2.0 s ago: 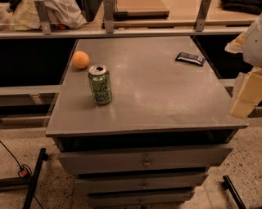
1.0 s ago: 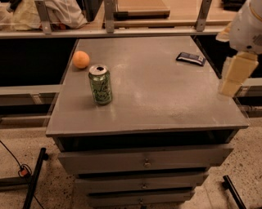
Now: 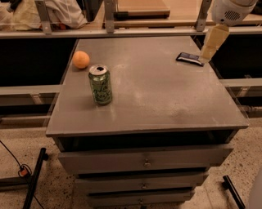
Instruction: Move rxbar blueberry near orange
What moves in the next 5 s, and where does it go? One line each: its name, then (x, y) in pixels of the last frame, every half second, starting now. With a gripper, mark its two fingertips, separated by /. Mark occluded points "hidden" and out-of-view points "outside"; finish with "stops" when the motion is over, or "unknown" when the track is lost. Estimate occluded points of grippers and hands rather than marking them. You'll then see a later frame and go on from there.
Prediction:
robot gripper with tan fingers: (203, 61)/(208, 15) (203, 61)/(208, 15) (202, 58)/(209, 17) (199, 56)/(207, 20) (199, 56)/(207, 22) (198, 59)/(206, 26) (196, 62)/(206, 30) (192, 64)/(203, 34) (189, 64)/(201, 36) (185, 64)/(199, 39) (183, 67)/(196, 42)

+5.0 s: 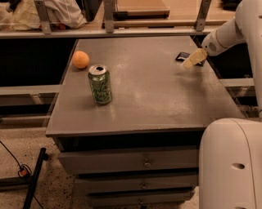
dark blue rxbar wrapper: (190, 59) (190, 59) (188, 59) (185, 59) (180, 60) (176, 60) (175, 59) stops
robot gripper with tan fingers: (183, 67)/(196, 42) (181, 71)/(195, 47) (181, 73)/(193, 51) (181, 72)/(192, 54) (181, 70)/(187, 59) (182, 67)/(182, 63) (184, 64)/(181, 62) (185, 63)/(181, 61) (184, 60)/(181, 58) (184, 53)/(181, 51) (182, 52)/(180, 49)

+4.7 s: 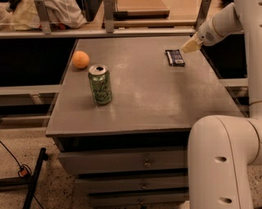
robot gripper with tan fingers: (183, 51)/(181, 49) (182, 52)/(180, 49) (178, 56)/(181, 48) (174, 61)/(184, 45) (172, 63)/(185, 44) (171, 63)/(185, 43) (169, 64)/(185, 42) (169, 64)/(185, 43) (169, 66)/(184, 47) (170, 66)/(181, 51) (172, 63)/(175, 56)

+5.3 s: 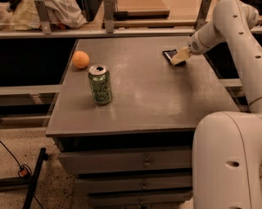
dark blue rxbar wrapper: (174, 58) (173, 58) (173, 58) (173, 56) (174, 51) (176, 40) (174, 37) (162, 39) (150, 41) (142, 40) (135, 39)
robot gripper with tan fingers: (172, 63)/(174, 57) (171, 63)/(174, 57) (172, 63)/(174, 57) (172, 62)/(174, 56) (173, 57)/(175, 51) (175, 48)/(177, 41) (174, 44)/(176, 38) (164, 46)/(166, 39) (153, 48)/(155, 40) (146, 47)/(148, 39) (139, 46)/(141, 38)

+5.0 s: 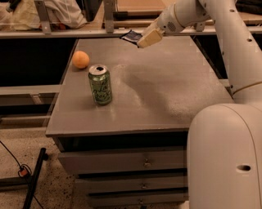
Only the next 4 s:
dark blue rxbar wrapper: (135, 39) (126, 43) (117, 47) (110, 51) (105, 53) (104, 55) (104, 54) (110, 64) (112, 67)
robot gripper with tan fingers: (139, 46)/(141, 38) (130, 50)/(132, 43) (121, 54)/(123, 47) (113, 57)/(115, 51) (108, 60)/(111, 53) (107, 61)/(109, 54) (108, 60)/(110, 53) (106, 63)/(112, 51) (105, 69)/(117, 46)

